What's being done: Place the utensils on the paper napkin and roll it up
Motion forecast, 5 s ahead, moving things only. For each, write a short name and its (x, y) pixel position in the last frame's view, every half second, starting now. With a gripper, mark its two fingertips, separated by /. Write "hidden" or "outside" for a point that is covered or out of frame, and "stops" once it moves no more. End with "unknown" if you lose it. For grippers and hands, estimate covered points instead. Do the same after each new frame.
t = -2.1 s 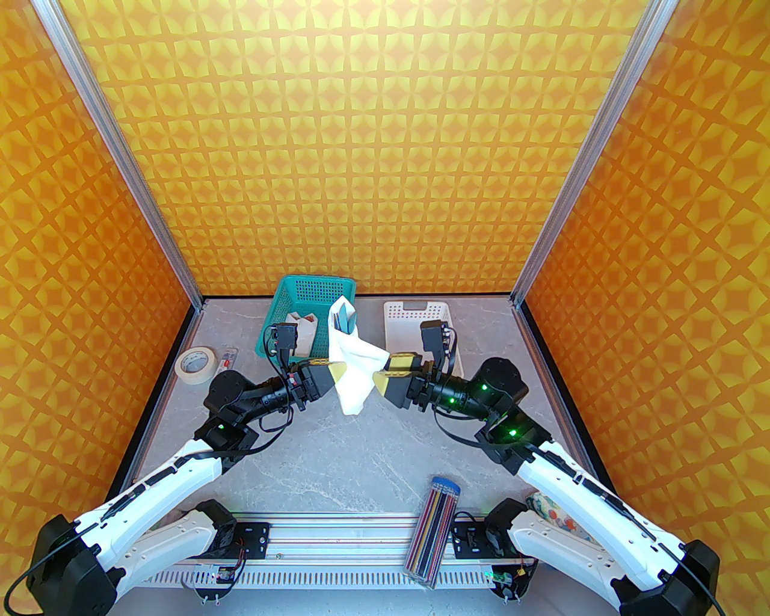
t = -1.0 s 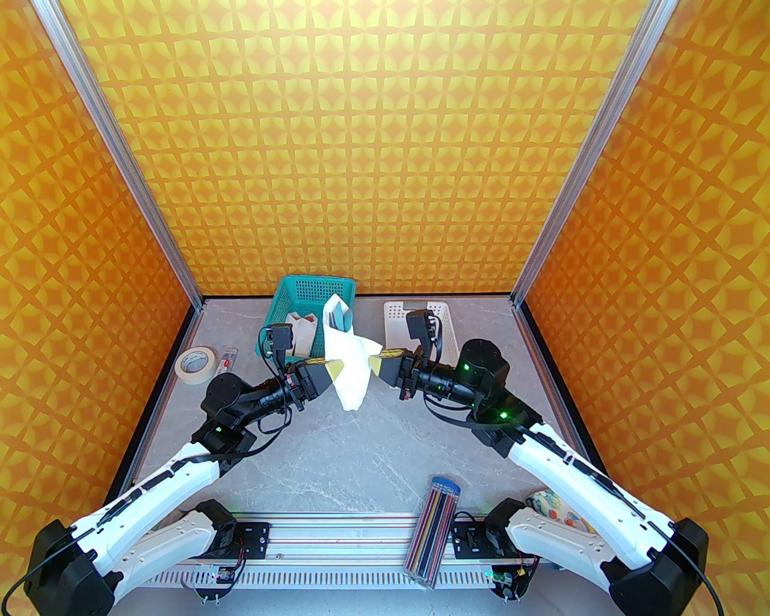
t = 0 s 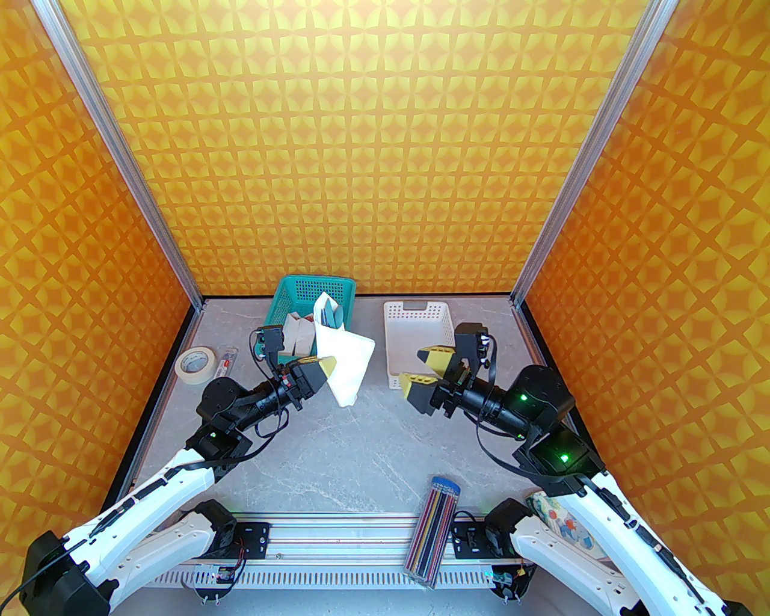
right gripper: (399, 375)/(417, 351) (353, 380)/(363, 356) (348, 377)/(355, 361) (344, 374)/(347, 365) (343, 374)/(346, 366) (342, 374)/(345, 368) (341, 376)/(344, 369) (350, 380)/(355, 368) (362, 379)/(371, 360) (363, 363)/(370, 350) (366, 346)/(368, 342)

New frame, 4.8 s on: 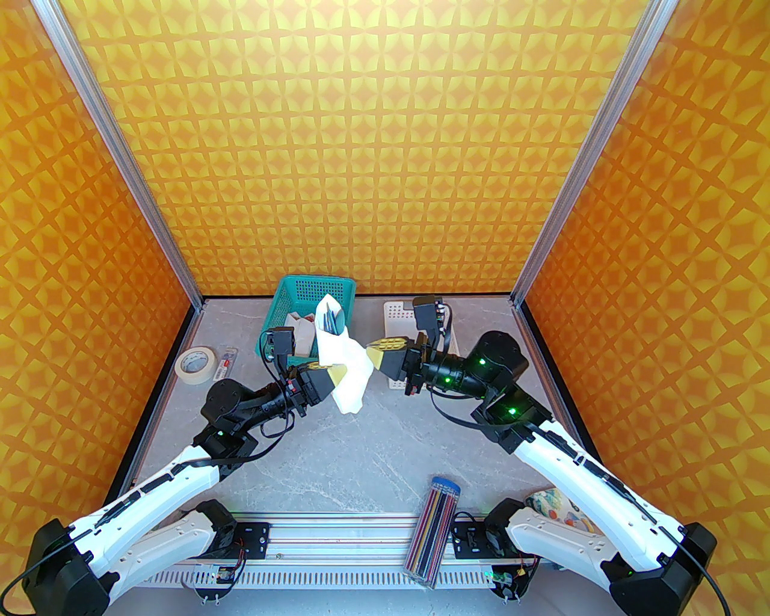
white paper napkin: (343, 355) (343, 355) (345, 350) (347, 346) (349, 344) stops
teal plastic utensils: (340, 349) (339, 349) (341, 344) (343, 340) (344, 338) (344, 336) stops
left gripper: (346, 367)/(345, 363) (345, 367)/(344, 363) (347, 363)/(346, 359) (349, 359)/(348, 355) (352, 357)/(350, 353) (352, 356)/(351, 353) (353, 354)/(352, 350) stops
right gripper: (366, 349)/(368, 345) (366, 340)/(368, 337) (365, 364)/(372, 351) (364, 387)/(375, 365) (357, 393)/(368, 372) (358, 388)/(365, 376) (358, 391)/(363, 378) (356, 399)/(363, 379) (363, 405)/(372, 375) (346, 391)/(356, 372) (354, 389)/(359, 381)

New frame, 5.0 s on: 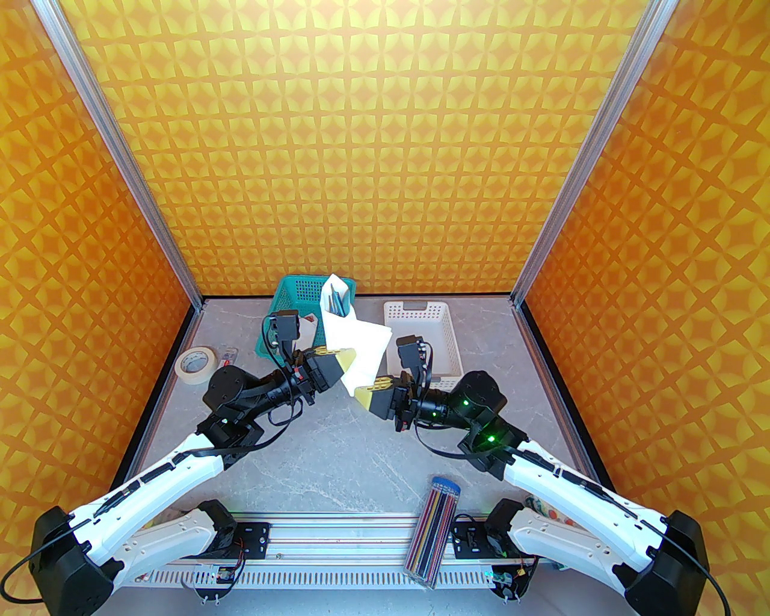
right gripper: (354, 389)/(359, 381) (374, 402)/(385, 380) (385, 407)/(401, 376) (362, 381)/(376, 361) (365, 371)/(372, 360) (367, 367)/(371, 360) (401, 393)/(423, 366) (373, 420)/(388, 367) (363, 413)/(380, 357) (354, 406)/(373, 353) (348, 402)/(365, 353)

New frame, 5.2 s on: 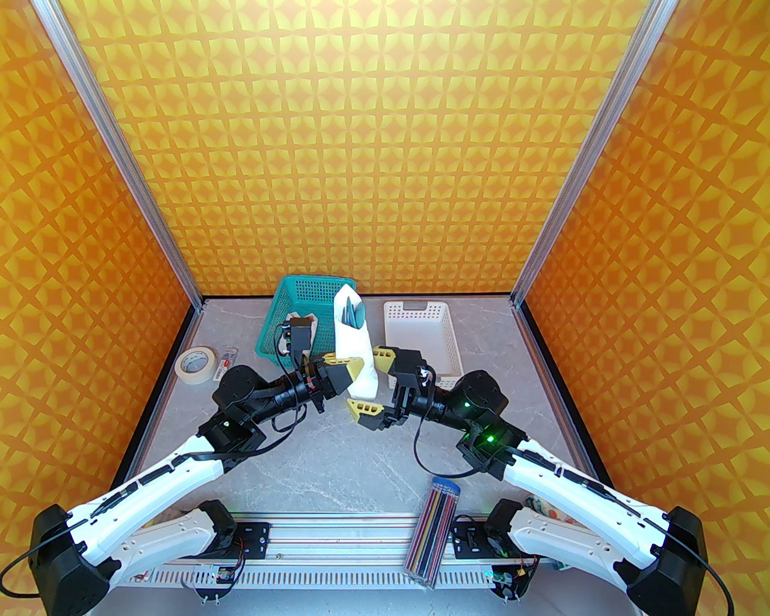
teal plastic utensils: (356, 338) (356, 337) (356, 337) (359, 340) (362, 341) (363, 345) (364, 350) (370, 349) (368, 349) stops
left gripper: (363, 360)/(362, 356) (364, 360)/(363, 357) (365, 361)/(363, 357) (367, 363)/(366, 359) (369, 365)/(368, 362) (370, 368)/(369, 364) (371, 372)/(370, 368) (356, 376)/(350, 355) (357, 378)/(348, 348) (371, 381)/(362, 352) (374, 379)/(367, 360)
right gripper: (346, 401)/(362, 354) (347, 394)/(361, 356) (348, 389)/(360, 357) (350, 390)/(362, 360) (353, 389)/(362, 364) (356, 388)/(362, 370) (358, 388)/(361, 377) stops

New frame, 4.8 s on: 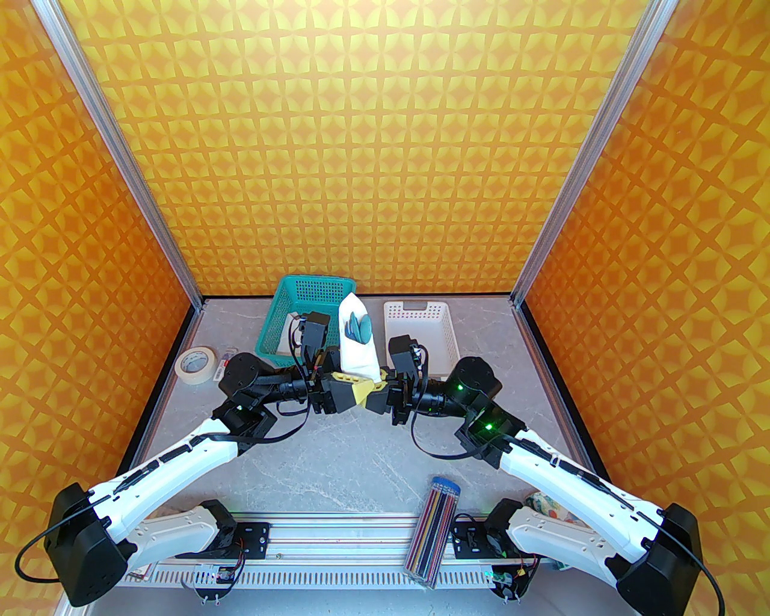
white paper napkin: (360, 346) (365, 345) (364, 345) (360, 349) (355, 350) (355, 349) (356, 349) (357, 348) (357, 347) (354, 342) (330, 321)
teal plastic utensils: (362, 349) (367, 348) (366, 347) (361, 346) (356, 346) (356, 345) (358, 344) (358, 342) (359, 341) (356, 336) (332, 313)
left gripper: (374, 383)/(365, 355) (373, 374)/(371, 367) (372, 372)/(371, 368) (367, 370)/(366, 366) (363, 368)/(362, 365) (364, 368)/(362, 365) (365, 368)/(363, 364) (365, 367)/(364, 363) (366, 365)/(364, 361) (362, 360)/(361, 356) (337, 336)/(336, 332)
right gripper: (354, 386)/(356, 379) (357, 387)/(360, 380) (357, 392)/(362, 378) (363, 403)/(370, 375) (368, 396)/(374, 368) (359, 396)/(365, 375) (362, 400)/(366, 384) (361, 398)/(365, 377) (360, 397)/(365, 371) (365, 391)/(371, 374) (385, 395)/(404, 369)

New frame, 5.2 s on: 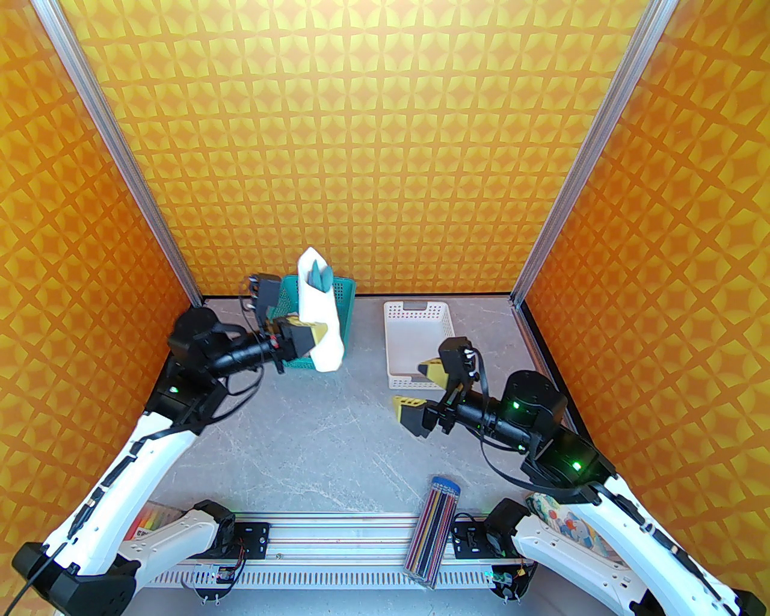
white paper napkin: (320, 313) (307, 304) (295, 296) (306, 306) (314, 314) (322, 325) (324, 331) (327, 334) stops
teal plastic utensils: (322, 303) (310, 298) (297, 292) (307, 303) (315, 313) (323, 324) (325, 330) (328, 333) stops
left gripper: (327, 326)/(326, 322) (313, 313)/(312, 309) (300, 300)/(298, 296) (309, 309)/(308, 306) (317, 316)/(316, 313) (325, 326)/(324, 323) (328, 333)/(328, 329) (329, 336)/(329, 332) (331, 339)/(331, 334) (330, 342)/(333, 330) (329, 344)/(334, 327)
right gripper: (393, 397)/(417, 367) (398, 404)/(411, 387) (402, 410)/(405, 407) (398, 409)/(402, 405) stops

